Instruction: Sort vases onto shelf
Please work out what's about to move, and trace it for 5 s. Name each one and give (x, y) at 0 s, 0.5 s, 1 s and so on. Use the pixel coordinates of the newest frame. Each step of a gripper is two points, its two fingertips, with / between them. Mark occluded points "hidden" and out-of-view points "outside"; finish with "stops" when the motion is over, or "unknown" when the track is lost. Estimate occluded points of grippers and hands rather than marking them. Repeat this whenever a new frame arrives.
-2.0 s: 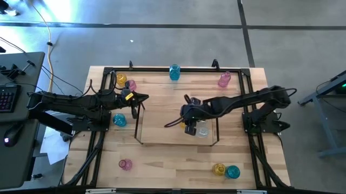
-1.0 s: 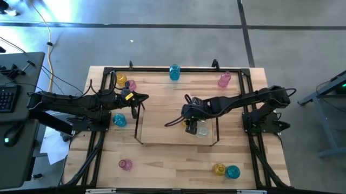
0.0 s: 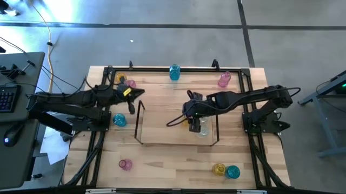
round amber glass vase: (122, 80) hidden (122, 80) (122, 80) (122, 80) (122, 80) (121, 80) (121, 80) (133, 81) (149, 82) (164, 84)
robot's left gripper: (145, 89)/(145, 90) (132, 71)/(132, 72) (130, 64)/(130, 65) (124, 65)/(127, 68) (123, 71)/(126, 75) (119, 75)/(122, 78) (120, 76)/(123, 79) (120, 78)/(122, 79) (119, 71)/(119, 72) (135, 63)/(136, 64) (160, 81)/(160, 83)
robot's right gripper: (185, 119)/(186, 110) (197, 101)/(197, 100) (204, 92)/(204, 92) (202, 92)/(202, 92) (199, 94)/(199, 94) (199, 94)/(199, 94) (199, 94)/(199, 94) (199, 95)/(199, 95) (199, 95)/(199, 95) (200, 95)/(200, 95) (206, 94)/(206, 94)

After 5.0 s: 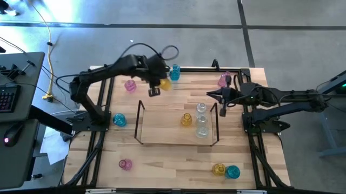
round amber glass vase: (164, 84) (173, 102) (174, 109) (173, 110) (172, 111) (171, 112) (171, 111) (172, 111) (176, 110) (179, 109) (182, 108)
robot's left gripper: (160, 81)/(160, 83) (170, 100)/(170, 102) (171, 109)/(170, 111) (170, 111)/(170, 113) (171, 110)/(169, 114) (168, 110)/(167, 114) (161, 115)/(161, 115) (165, 113)/(165, 114) (169, 111)/(169, 111) (173, 111)/(173, 111) (175, 110)/(175, 110)

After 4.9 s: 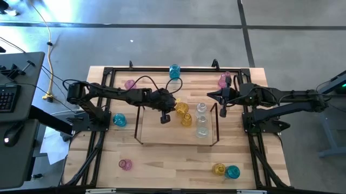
robot's left gripper: (175, 110)/(175, 110) (177, 109)/(177, 109) (177, 107)/(177, 107) (179, 105)/(179, 105) (181, 107)/(181, 107) (179, 106)/(179, 106) (171, 101)/(171, 101) (163, 98)/(163, 98) stops
robot's right gripper: (207, 95)/(207, 95) (207, 95)/(207, 95) (207, 95)/(207, 95) (207, 95)/(207, 95) (207, 95)/(207, 95) (207, 96)/(207, 96) (204, 118)/(204, 118) (217, 148)/(217, 147) (220, 172)/(224, 163) stops

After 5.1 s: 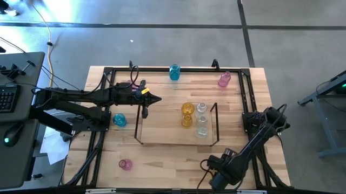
robot's left gripper: (162, 99)/(162, 99) (162, 99)/(162, 99) (160, 101)/(160, 101) (157, 102)/(157, 102) (157, 102)/(157, 102) (157, 102)/(157, 102) (156, 102)/(156, 102) (156, 102)/(156, 102) (156, 102)/(156, 102) (156, 103)/(156, 103) (158, 106)/(158, 106)
robot's right gripper: (219, 173)/(223, 164) (219, 169)/(221, 165) (213, 165)/(214, 160) (203, 168)/(203, 162) (191, 151)/(190, 145) (186, 137)/(185, 132) (188, 137)/(186, 132) (188, 135)/(187, 130) (188, 137)/(186, 129) (187, 139)/(184, 131) (187, 138)/(187, 138)

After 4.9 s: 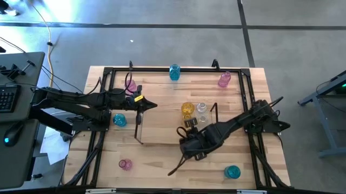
robot's left gripper: (158, 105)/(158, 105) (158, 109)/(158, 109) (157, 108)/(157, 108) (158, 103)/(158, 103) (158, 96)/(158, 96) (153, 94)/(153, 94) stops
robot's right gripper: (188, 138)/(187, 136) (186, 137)/(185, 137) (190, 119)/(190, 119) (186, 100)/(186, 100) (182, 90)/(184, 86) (178, 82)/(181, 75) (174, 73)/(178, 67) (173, 69)/(176, 63) (176, 67)/(179, 62) (175, 69)/(177, 66) (175, 67)/(175, 67)

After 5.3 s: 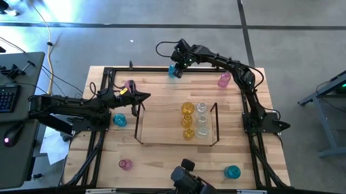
teal glass vase: (174, 70) (174, 74) (172, 82) (172, 96) (173, 104) (173, 107) (173, 108) stops
robot's right gripper: (175, 68)/(175, 68) (175, 73)/(175, 73) (174, 83)/(174, 83) (173, 92)/(173, 92) (174, 102)/(174, 102) (173, 104)/(173, 104) (173, 105)/(173, 105) (173, 105)/(173, 105) stops

